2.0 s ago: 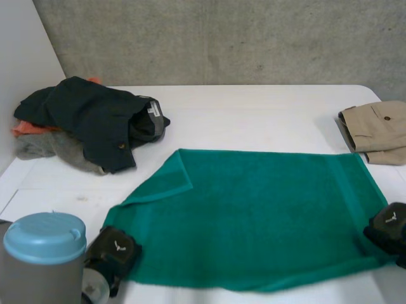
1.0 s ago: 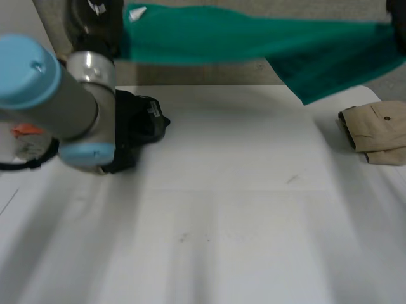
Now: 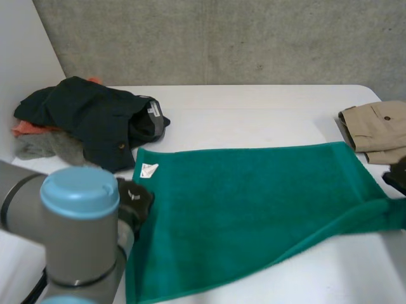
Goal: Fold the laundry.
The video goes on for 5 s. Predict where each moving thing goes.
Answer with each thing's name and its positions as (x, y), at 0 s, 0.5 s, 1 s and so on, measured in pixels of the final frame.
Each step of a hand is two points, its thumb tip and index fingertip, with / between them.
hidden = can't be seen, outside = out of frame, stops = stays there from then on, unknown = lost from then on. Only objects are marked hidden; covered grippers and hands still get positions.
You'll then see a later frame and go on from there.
green towel: (241, 208) (241, 208) (241, 208) (242, 207) (249, 205) (256, 211) (263, 175) (261, 175) (256, 174) (252, 173) (251, 176)
left robot hand: (141, 231) (152, 274) (158, 284) (163, 277) (157, 255) (143, 252) (150, 167) (148, 180) (146, 167) (144, 151) (140, 158)
right robot hand: (400, 199)/(384, 177) (395, 199)/(372, 172) (391, 201)/(370, 176) (385, 204)/(367, 182) (385, 212)/(369, 193) (392, 221)/(378, 202) (342, 131)/(329, 115) (360, 163)/(339, 121) (366, 180)/(344, 137) (357, 191)/(336, 153) (297, 193)/(281, 162)

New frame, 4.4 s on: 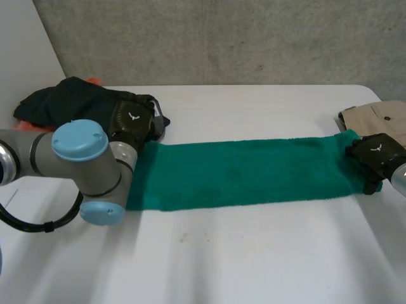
green towel: (252, 172) (251, 175) (251, 178) (251, 181) (251, 182) (252, 183) (260, 184) (235, 184) (231, 185) (229, 188) (227, 187)
left robot hand: (145, 150) (141, 157) (136, 164) (132, 170) (155, 168) (178, 166) (185, 179) (157, 179) (199, 162) (208, 203) (208, 178)
right robot hand: (369, 191)/(348, 151) (309, 193)/(292, 160) (249, 194)/(236, 168) (190, 196)/(181, 177) (249, 208)/(234, 177) (308, 221)/(287, 177) (333, 208)/(315, 176) (214, 211)/(204, 192) (251, 187)/(234, 138) (259, 203)/(244, 156) (261, 205)/(237, 154)

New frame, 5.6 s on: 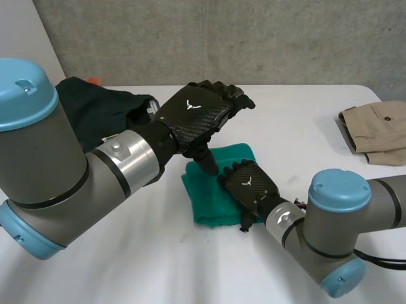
green towel: (227, 186) (221, 167) (336, 58) (375, 108) (381, 120) stops
dark navy shorts: (95, 120) (95, 120) (95, 120) (95, 120) (95, 120) (96, 121) (96, 121) (162, 123) (206, 194) (207, 194) (212, 190)
left robot hand: (214, 172) (213, 170) (200, 158) (201, 163) (201, 161) (165, 149) (103, 132) (214, 138) (171, 155) (165, 228) (160, 183)
right robot hand: (244, 228)/(219, 179) (237, 183)/(221, 158) (350, 53)/(339, 27) (396, 122)/(391, 99) outside outside (304, 182)/(278, 131) (333, 166)/(315, 111) (320, 168)/(298, 113) (292, 181)/(262, 144) (280, 149)/(263, 131)

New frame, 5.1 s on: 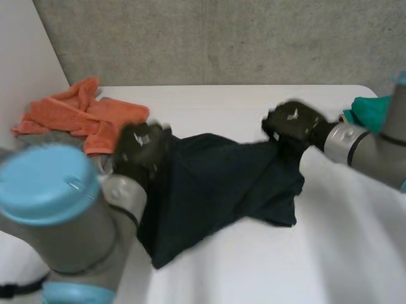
dark navy shorts: (213, 189) (250, 147) (249, 158) (245, 158) (245, 156) (245, 154) (244, 142) (211, 96) (200, 120) (205, 164) (203, 177)
left robot hand: (159, 170) (146, 124) (218, 218) (249, 222) (260, 219) (272, 216) (198, 138) hidden (122, 52) (127, 99) (135, 178)
right robot hand: (278, 141)/(265, 127) (305, 69)/(293, 54) (293, 92)/(281, 79) (288, 85)/(276, 72) (285, 90)/(273, 77) (281, 94)/(269, 81) (300, 102)/(288, 89) outside (298, 73)/(287, 49) (297, 118)/(281, 87) (296, 192)/(270, 149)

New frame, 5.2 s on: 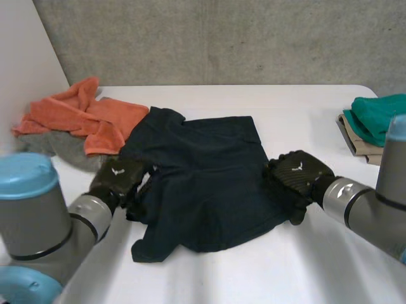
dark navy shorts: (202, 183) (197, 182) (195, 181) (194, 181) (193, 180) (193, 180) (208, 180) (218, 174) (221, 165) (219, 165) (246, 174)
left robot hand: (138, 209) (124, 185) (110, 186) (114, 200) (121, 215) (128, 229) (140, 184) (153, 146) (158, 139) (151, 170) (151, 161)
right robot hand: (296, 222)/(266, 174) (295, 234)/(268, 184) (289, 225)/(265, 183) (286, 220)/(265, 185) (284, 217)/(266, 189) (284, 219)/(269, 196) (298, 189)/(284, 169) (305, 157)/(291, 129) (305, 160)/(289, 111) (298, 190)/(288, 166) (280, 153)/(266, 134)

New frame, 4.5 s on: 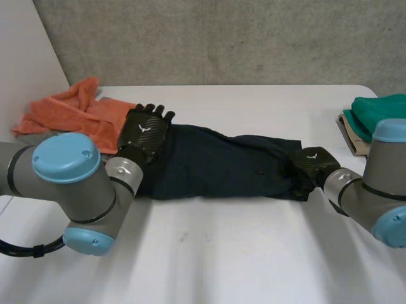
dark navy shorts: (219, 165) (246, 174) (230, 180) (226, 185) (224, 186) (224, 184) (250, 169) (312, 137) (374, 105) (388, 110) (388, 115)
left robot hand: (151, 170) (151, 161) (183, 130) (197, 188) (197, 165) (205, 157) (211, 158) (208, 155) (206, 153) (207, 154) (202, 145)
right robot hand: (298, 190)/(288, 166) (280, 153)/(266, 134) (257, 157)/(246, 103) (256, 190)/(246, 142) (268, 180)/(250, 128) (251, 198)/(232, 148) (237, 215)/(218, 168) outside outside outside outside

